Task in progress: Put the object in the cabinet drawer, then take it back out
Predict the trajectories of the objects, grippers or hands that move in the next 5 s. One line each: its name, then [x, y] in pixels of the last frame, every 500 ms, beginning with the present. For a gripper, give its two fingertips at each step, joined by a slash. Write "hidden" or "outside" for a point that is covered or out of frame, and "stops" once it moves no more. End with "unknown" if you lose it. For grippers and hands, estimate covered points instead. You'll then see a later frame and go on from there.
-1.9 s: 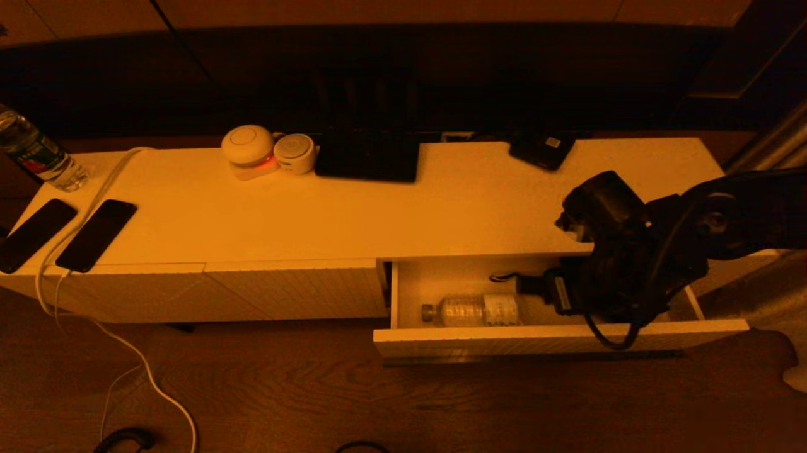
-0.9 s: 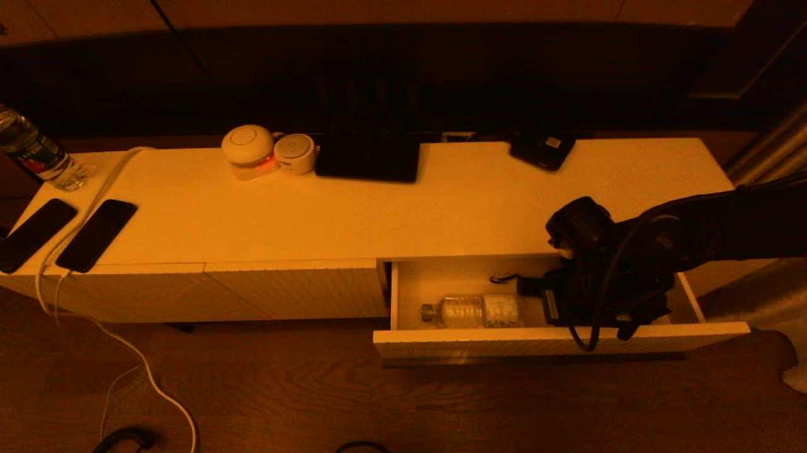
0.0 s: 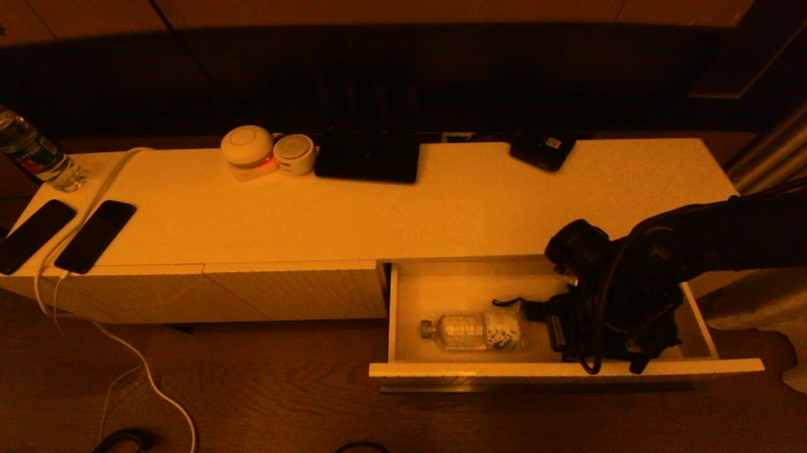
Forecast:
clear bottle with white label: [477, 331] [480, 353] stops
robot's right gripper: [567, 377]/[569, 377] [575, 398]/[577, 398] [573, 371]/[575, 371] [618, 314]/[620, 314] [666, 287]/[667, 285] [669, 309]/[667, 305] [664, 331]/[650, 290] [652, 325]/[634, 273] [637, 336]/[618, 283] [637, 343]/[618, 288] [629, 351]/[612, 297]

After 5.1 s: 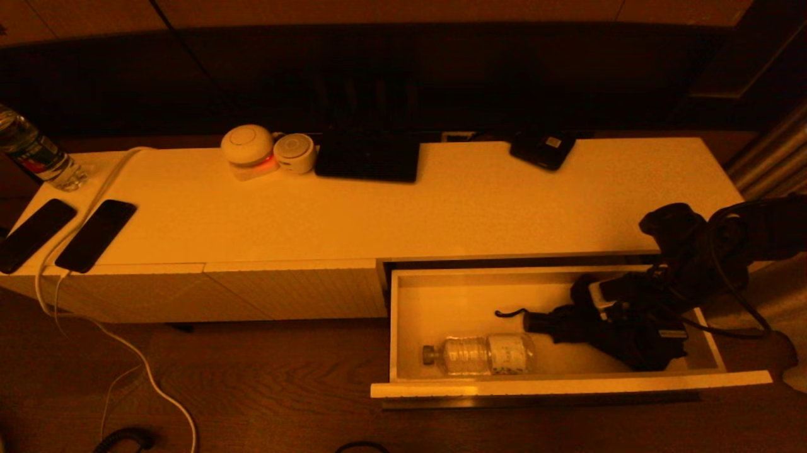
black folded umbrella: [614, 323] [614, 326] [614, 327] [616, 334] [619, 337] [630, 312] [659, 271] [672, 233] [666, 210] [661, 209] [656, 207]
robot's right gripper: [629, 352]/[612, 298] [630, 360]/[612, 306] [630, 365]/[613, 313] [625, 350]/[620, 334] [633, 347]/[631, 341] [645, 321]/[644, 315] [681, 288]/[681, 282] [706, 232]/[707, 226] [689, 217]/[690, 212] [674, 216]/[675, 211] [667, 230]/[676, 191]

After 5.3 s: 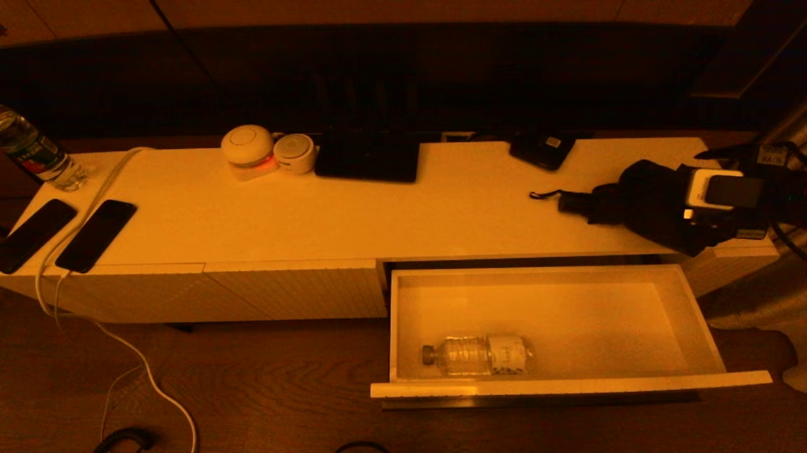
robot's right gripper: [680, 215]/[697, 159] [662, 301]/[687, 234] [594, 318]/[599, 245] [571, 343]/[555, 270] [558, 361]/[536, 292] [551, 361]/[528, 293] [549, 355]/[526, 289] [530, 357]/[514, 293] [513, 359]/[499, 297] [494, 352]/[486, 295] [487, 351]/[479, 295]

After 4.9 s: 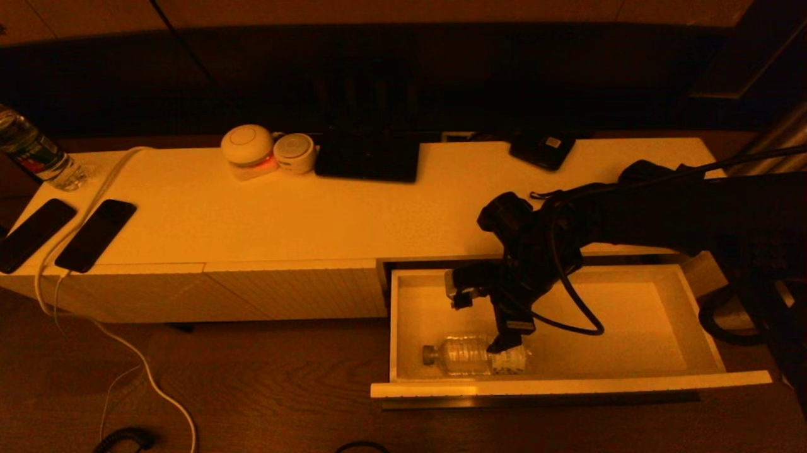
robot's right gripper: [487, 350]/[480, 294] [480, 359]/[474, 303] [477, 363]/[471, 306] [477, 365]/[470, 309] [477, 370]/[469, 314] [478, 373]/[470, 318] [478, 376]/[470, 320] [478, 378]/[470, 322] [478, 378]/[470, 323] [476, 363]/[472, 333] [475, 358]/[472, 331]

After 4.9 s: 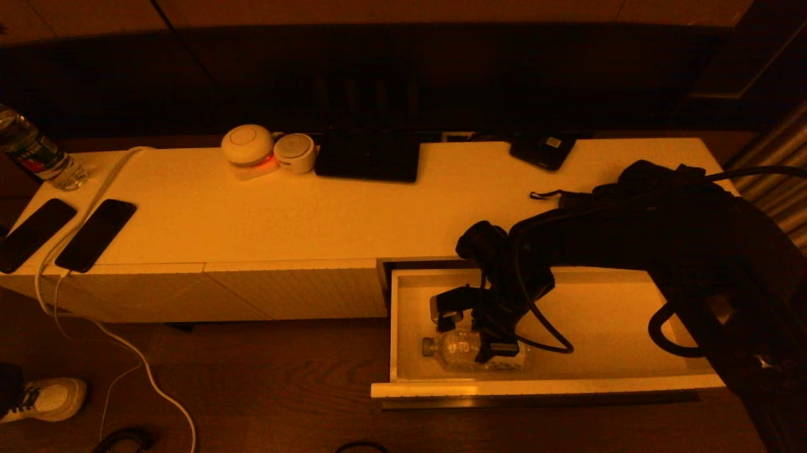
clear bottle with white label: [479, 351] [484, 327] [521, 288] [555, 202] [545, 148] [529, 132] [518, 136] [510, 139] [505, 145] [506, 154] [506, 155]
robot's right gripper: [475, 359]/[472, 332] [479, 337]/[477, 310] [513, 296]/[513, 266] [545, 200]/[564, 173] [532, 136]/[566, 126] [507, 125]/[540, 126] [496, 127]/[526, 132] [489, 136]/[518, 140] [487, 142]/[517, 145] [483, 132]/[533, 139] [487, 112]/[552, 114]

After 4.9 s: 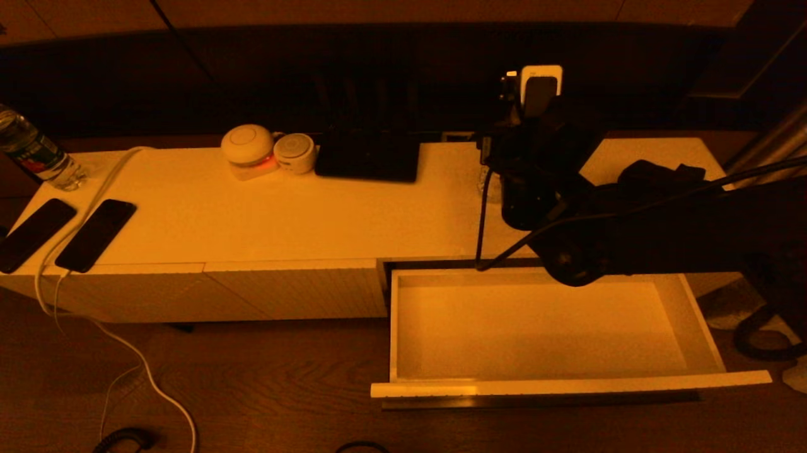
white cabinet drawer: [559, 335] [559, 335] [559, 335] [559, 335] [559, 335] [559, 335] [559, 335] [559, 335] [557, 330] [553, 313] [548, 294]
robot's right gripper: [483, 114]/[546, 118] [551, 133]/[603, 118] [650, 342]/[651, 340] outside [648, 452]/[649, 451] [607, 441]/[608, 440] [593, 436]/[594, 434] [566, 413]/[567, 412] [557, 394]/[557, 393] [543, 358]/[544, 356] [533, 325]/[534, 324]

